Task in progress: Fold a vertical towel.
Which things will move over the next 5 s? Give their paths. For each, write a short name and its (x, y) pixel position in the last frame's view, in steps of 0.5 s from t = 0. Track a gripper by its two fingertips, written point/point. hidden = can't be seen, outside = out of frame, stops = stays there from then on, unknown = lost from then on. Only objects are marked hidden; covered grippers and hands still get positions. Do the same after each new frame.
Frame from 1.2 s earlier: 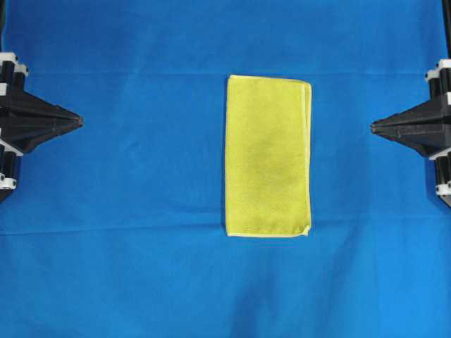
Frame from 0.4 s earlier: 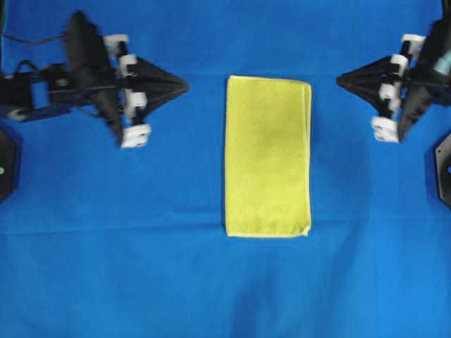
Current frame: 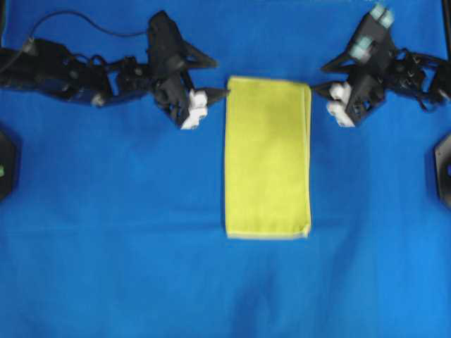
yellow towel: (268, 156) (268, 156) (268, 154) (270, 141) (270, 138) (270, 138) (270, 145) (269, 155) stops
robot's left gripper: (218, 59)/(232, 92) (227, 60)/(241, 88) (235, 80)/(237, 85) (235, 68)/(238, 73) (239, 40)/(242, 46) (237, 48)/(240, 55) (235, 119)/(236, 126) (234, 168)/(235, 175) (238, 173)/(239, 180) (233, 180)/(233, 209) (214, 189)/(211, 221)
robot's right gripper: (309, 92)/(327, 60) (296, 95)/(313, 66) (302, 86)/(307, 76) (303, 75)/(308, 65) (304, 51)/(310, 40) (310, 51)/(316, 40) (318, 114)/(321, 101) (310, 162)/(311, 150) (304, 173)/(305, 161) (308, 220)/(306, 183) (314, 227)/(309, 187)

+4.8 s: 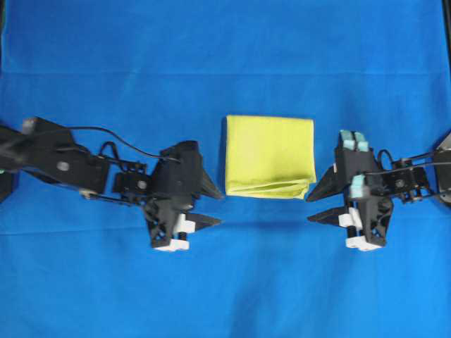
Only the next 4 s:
robot's left gripper: (221, 195)/(219, 225) (199, 175)/(193, 212) (124, 135)/(115, 178) (46, 114)/(40, 154) (38, 112)/(35, 148) stops
robot's right gripper: (311, 228)/(308, 192) (334, 216)/(325, 170) (402, 176)/(393, 123) (431, 158)/(426, 110) (414, 153)/(412, 110) stops

